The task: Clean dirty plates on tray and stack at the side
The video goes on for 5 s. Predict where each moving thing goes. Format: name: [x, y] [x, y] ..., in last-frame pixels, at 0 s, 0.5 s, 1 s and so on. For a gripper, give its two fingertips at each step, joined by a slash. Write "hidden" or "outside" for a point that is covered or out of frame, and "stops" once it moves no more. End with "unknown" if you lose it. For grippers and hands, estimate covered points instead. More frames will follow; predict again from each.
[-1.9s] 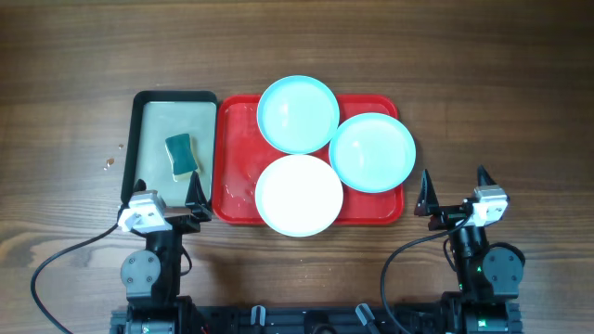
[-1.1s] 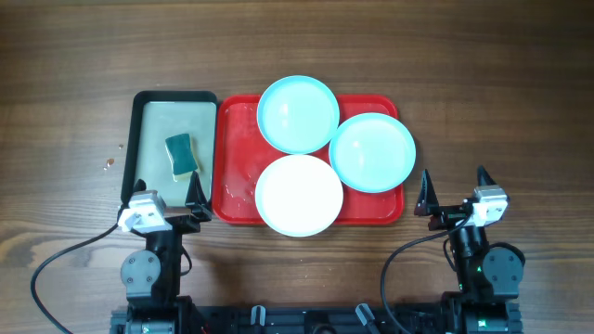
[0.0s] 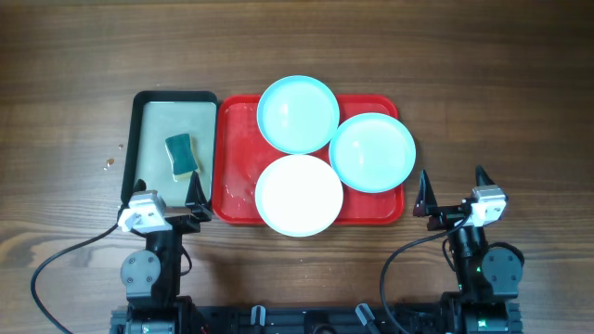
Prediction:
robot's left gripper: [143, 182]/[191, 173] [143, 182]/[191, 173] [143, 182]/[191, 173] [143, 182]/[191, 173] [143, 182]/[191, 173] [149, 183]/[196, 174] [136, 169]/[187, 153] [166, 167]/[203, 153] [167, 164]/[202, 152] [163, 166]/[206, 150] [169, 164]/[200, 152]
robot's right gripper: [425, 171]/[475, 167] [425, 171]/[475, 167] [425, 170]/[472, 169] [423, 171]/[466, 170] [421, 150]/[467, 150] [407, 112]/[446, 120] [419, 138]/[433, 140] [357, 171]/[378, 168] [334, 188]/[352, 184] [334, 188]/[348, 186] [340, 196]/[345, 196]

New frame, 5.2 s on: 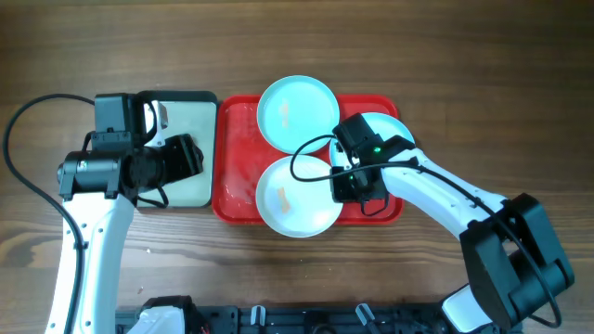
robot's left gripper: [170, 163]/[199, 152] [170, 163]/[195, 154] [168, 162]/[191, 153] [168, 154]/[183, 149] [168, 154]/[181, 151] [172, 160]/[184, 157] [176, 163]/[183, 161] [172, 166]/[188, 162] [178, 166]/[178, 166] [172, 155]/[172, 155] [169, 151]/[169, 151]
robot's right gripper: [340, 194]/[341, 194] [336, 185]/[336, 186] [335, 185]/[337, 186] [334, 185]/[337, 186] [334, 185]/[337, 186] [334, 185]/[337, 186] [334, 185]/[337, 186] [334, 185]/[337, 185] [334, 185]/[337, 185] [331, 184]/[338, 184] [327, 180]/[333, 181]

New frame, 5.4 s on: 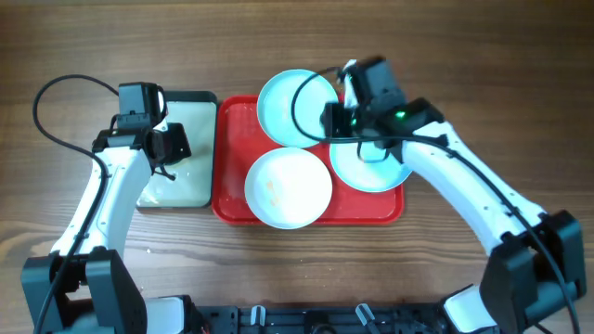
green and yellow sponge: hidden [178, 142] [179, 135] [179, 136] [180, 137] [180, 135] [180, 135] [180, 136] [180, 136] [179, 132] [176, 123]
pale green plate: [298, 108] [298, 108] [298, 108] [298, 108] [298, 108] [298, 108] [298, 108] [298, 108] [292, 117] [289, 122] [290, 124]
white plate: [289, 187] [289, 187] [289, 187] [289, 187] [289, 187] [289, 187] [289, 187] [289, 187] [287, 197] [286, 204] [286, 206]
robot's left gripper: [168, 150]/[168, 150] [169, 144]/[169, 144] [173, 138]/[174, 138] [173, 138]/[174, 138] [174, 140]/[174, 140] [174, 139]/[174, 139] [174, 140]/[174, 140] [174, 140]/[174, 140] [174, 139]/[174, 139] [174, 138]/[174, 138] [170, 134]/[170, 134]
robot's right gripper: [322, 119]/[342, 119] [323, 94]/[341, 91] [322, 94]/[339, 91] [324, 94]/[333, 92] [334, 88]/[337, 88] [332, 89]/[344, 88] [337, 100]/[344, 99] [336, 108]/[341, 108] [331, 114]/[332, 114] [330, 118]/[330, 118] [330, 120]/[331, 120]

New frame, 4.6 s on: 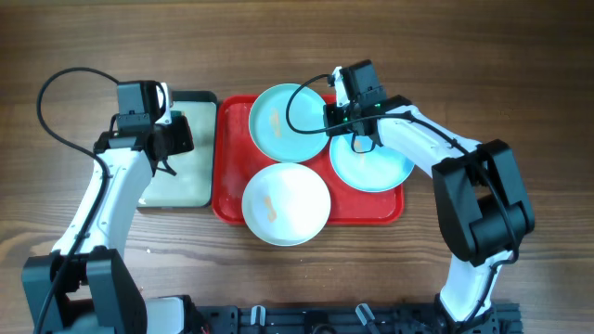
green and yellow sponge: [179, 131] [175, 121] [172, 112] [188, 99] [211, 85] [241, 97] [261, 120] [271, 124] [282, 119] [293, 114] [276, 125]
robot's left gripper: [174, 138]/[174, 138] [169, 134]/[170, 134] [165, 121]/[165, 121] [150, 95]/[150, 95] [170, 74]/[170, 74] [251, 109]/[251, 109] [264, 122]/[264, 122] [256, 132]/[256, 132] [267, 134]/[267, 134] [289, 134]/[289, 134] [269, 116]/[269, 116]

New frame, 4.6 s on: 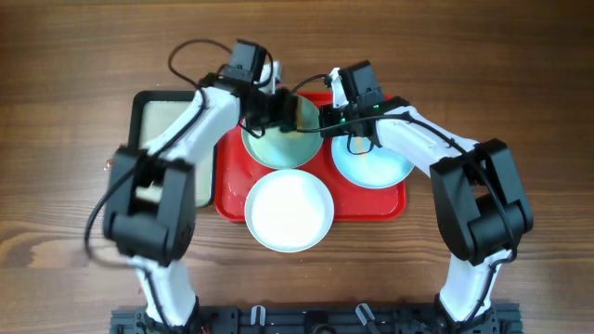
green and yellow sponge: [296, 113] [269, 129] [263, 138] [266, 142] [272, 141] [284, 137] [297, 132] [298, 119] [222, 134] [174, 160] [168, 170]
robot's left gripper: [288, 122]/[289, 122] [262, 124]/[262, 124] [257, 138]/[257, 138] [261, 145]/[261, 145] [269, 144]/[270, 144] [289, 141]/[289, 141] [304, 137]/[304, 137] [302, 133]/[302, 133] [223, 124]/[223, 124] [162, 164]/[162, 164] [162, 171]/[162, 171]

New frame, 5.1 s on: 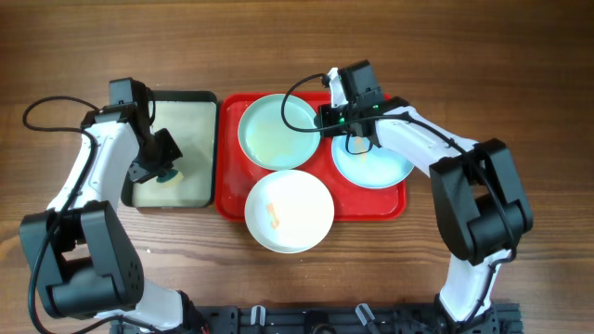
pale green plate: [279, 132] [279, 132] [282, 136] [278, 118] [257, 100] [217, 84] [184, 73] [175, 73] [170, 74] [177, 80] [241, 92]
robot's right gripper: [316, 121]/[321, 121] [317, 125]/[320, 124] [318, 124]/[318, 124] [318, 122]/[318, 122] [307, 73]/[308, 73] [250, 73]/[250, 73] [216, 48]/[217, 47] [182, 54]/[182, 54] [179, 54]/[179, 53] [207, 50]/[208, 50] [260, 75]/[260, 75]

